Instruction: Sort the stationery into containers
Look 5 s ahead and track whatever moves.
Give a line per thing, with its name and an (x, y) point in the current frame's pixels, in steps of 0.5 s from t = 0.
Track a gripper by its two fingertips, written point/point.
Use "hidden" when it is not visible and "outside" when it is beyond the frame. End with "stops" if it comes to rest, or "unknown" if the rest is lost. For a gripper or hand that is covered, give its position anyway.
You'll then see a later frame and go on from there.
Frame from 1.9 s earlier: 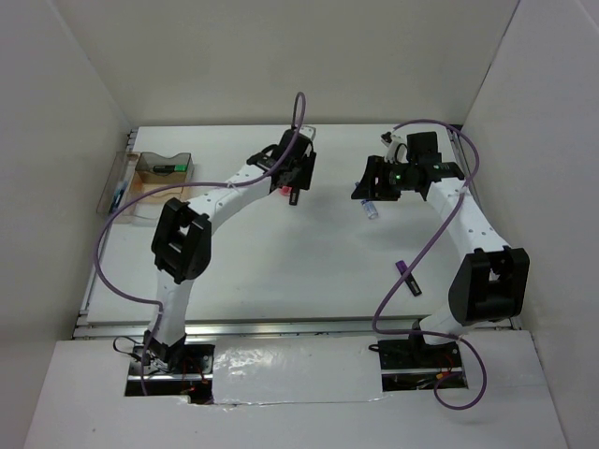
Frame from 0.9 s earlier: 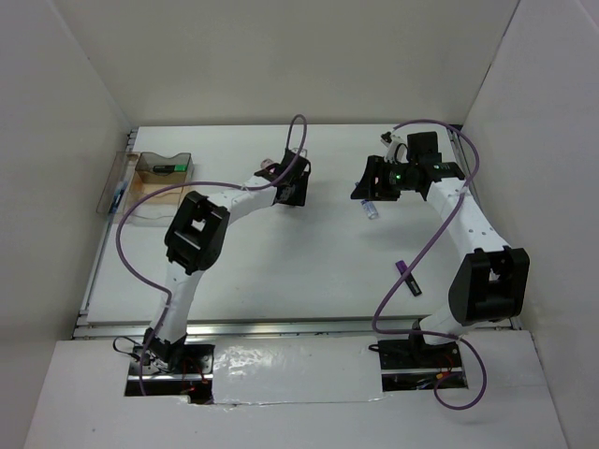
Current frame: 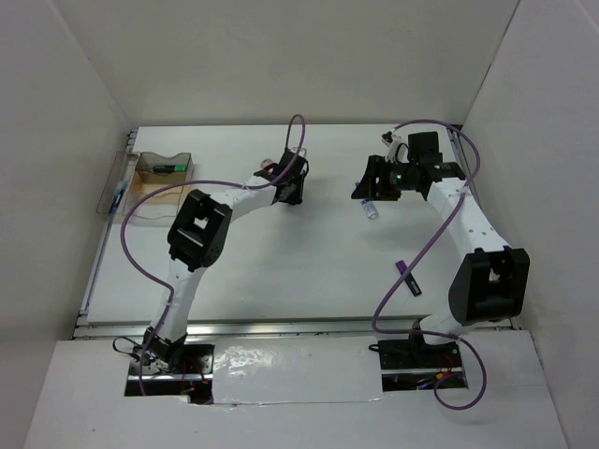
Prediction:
yellow-capped black highlighter: hidden (306, 218) (275, 222) (243, 227) (244, 226) (246, 224) (246, 224) (231, 204) hidden hidden hidden
robot's left gripper: (290, 198)/(298, 199) (297, 223)/(304, 226) (228, 200)/(232, 206) (223, 222)/(224, 229) (234, 222)/(235, 229) (241, 216)/(243, 234) (249, 218)/(252, 232) (244, 219)/(246, 226) (194, 145)/(195, 155) (173, 150)/(173, 159) (172, 155)/(172, 164)

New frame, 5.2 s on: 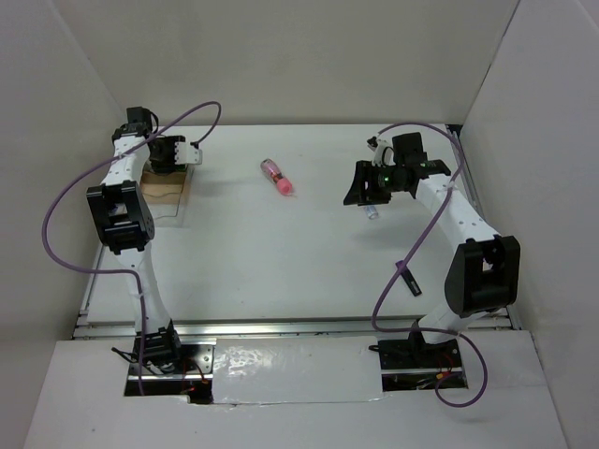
pink-capped tube: (277, 177) (277, 177) (277, 177) (277, 177) (277, 177) (273, 178) (267, 182) (264, 184) (271, 229) (268, 247) (269, 245)
robot's left gripper: (172, 151)/(172, 165) (176, 126)/(186, 140) (261, 136)/(279, 144) (239, 155)/(263, 152) (208, 152)/(233, 148) (200, 156)/(226, 153) (193, 158)/(218, 155) (187, 159)/(212, 154) (189, 175)/(210, 189) (190, 197)/(204, 223) (192, 205)/(203, 232)
robot's right gripper: (344, 202)/(357, 203) (345, 200)/(359, 200) (346, 201)/(359, 201) (310, 183)/(330, 180) (273, 182)/(295, 174) (269, 188)/(281, 181) (269, 189)/(282, 179) (264, 197)/(273, 187) (282, 240)/(286, 228) (278, 259)/(280, 245) (281, 261)/(287, 238)

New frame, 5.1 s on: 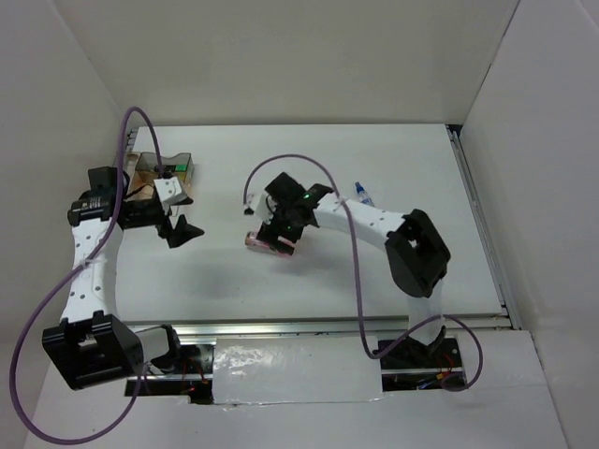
pink-capped tube: (270, 244) (270, 242) (269, 243) (269, 244) (270, 245) hidden hidden hidden (157, 193) stops
robot's left gripper: (194, 203)/(205, 230) (254, 202)/(251, 227) (271, 219)/(264, 238) (264, 244)/(258, 260) (242, 205)/(241, 220) (141, 149)/(142, 167) (137, 158)/(137, 175) (153, 178)/(151, 194) (151, 157)/(151, 183) (164, 120)/(188, 146) (173, 168)/(200, 183)
robot's right gripper: (281, 250)/(290, 227) (346, 187)/(365, 177) (349, 201)/(367, 195) (349, 204)/(367, 198) (349, 204)/(366, 199) (347, 206)/(364, 200) (345, 207)/(363, 202) (345, 208)/(362, 203) (345, 208)/(362, 203) (360, 189)/(378, 189) (358, 187)/(376, 186)

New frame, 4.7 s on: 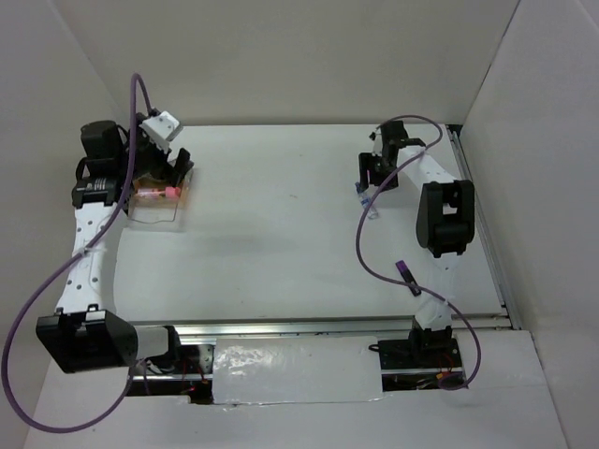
blue-capped clear bottle: (366, 200) (367, 202) (367, 203) (354, 209) (319, 206) (284, 196) (268, 194) (238, 185) (182, 172) (153, 194) (150, 202)
robot's left gripper: (167, 140)/(193, 162) (172, 168)/(199, 181) (170, 171)/(198, 182) (182, 186)/(207, 195) (245, 213)/(262, 220) (259, 203)/(275, 204) (269, 203)/(280, 202) (272, 202)/(279, 202) (183, 180)/(193, 183) (132, 196)/(134, 207) (140, 198)/(139, 209)
robot's right gripper: (361, 191)/(379, 191) (358, 193)/(375, 192) (356, 199)/(371, 197) (355, 209)/(364, 207) (311, 192)/(318, 194) (275, 193)/(281, 197) (270, 192)/(276, 196) (266, 190)/(271, 193) (293, 170)/(307, 177) (331, 178)/(349, 177) (344, 186)/(364, 186)

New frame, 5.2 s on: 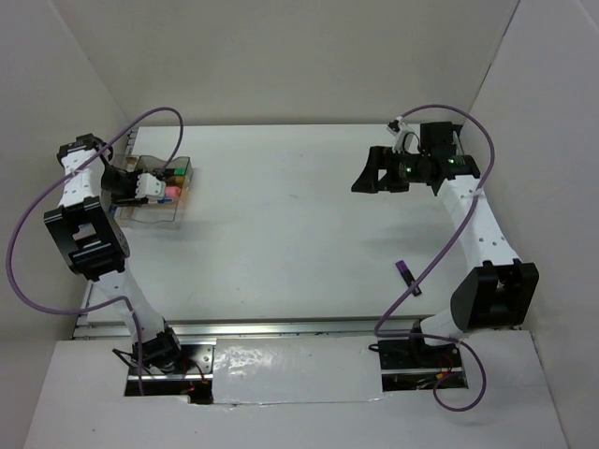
blue-capped clear bottle: (153, 201) (153, 219) stops
purple-capped black highlighter: (408, 278) (408, 278) (408, 278) (408, 278) (404, 274) (358, 237) (336, 220) (325, 212) (318, 210) (269, 195) (152, 139)
robot's left gripper: (143, 195)/(141, 206) (147, 191)/(144, 215) (151, 134)/(168, 160) (185, 169)/(204, 191) (194, 179)/(212, 199) (259, 211)/(271, 226) (299, 205)/(310, 208) (314, 208)/(326, 211) (318, 207)/(323, 208) (278, 198)/(281, 199) (153, 136)/(155, 139)
robot's right gripper: (353, 188)/(374, 187) (374, 210)/(398, 207) (396, 255)/(411, 252) (395, 268)/(411, 264) (399, 271)/(407, 268) (350, 217)/(357, 217) (330, 202)/(337, 205) (322, 199)/(328, 203) (318, 196)/(325, 201) (326, 176)/(345, 192) (346, 169)/(363, 183)

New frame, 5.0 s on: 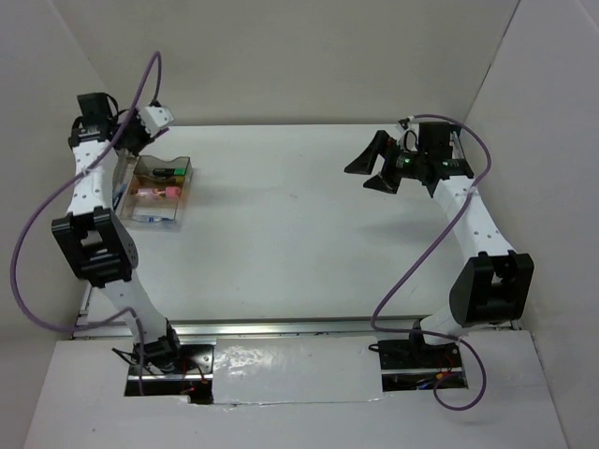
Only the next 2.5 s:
purple-capped black highlighter: (152, 139) hidden hidden (157, 172) (158, 173) hidden
robot's left gripper: (153, 136)/(155, 139) (145, 149)/(146, 152) (163, 156)/(163, 159) (162, 149)/(163, 169) (148, 106)/(166, 132) (174, 184)/(201, 192)
robot's right gripper: (346, 169)/(363, 183) (345, 173)/(363, 187) (345, 176)/(362, 189) (345, 177)/(362, 191) (353, 179)/(372, 191) (406, 202)/(437, 207)

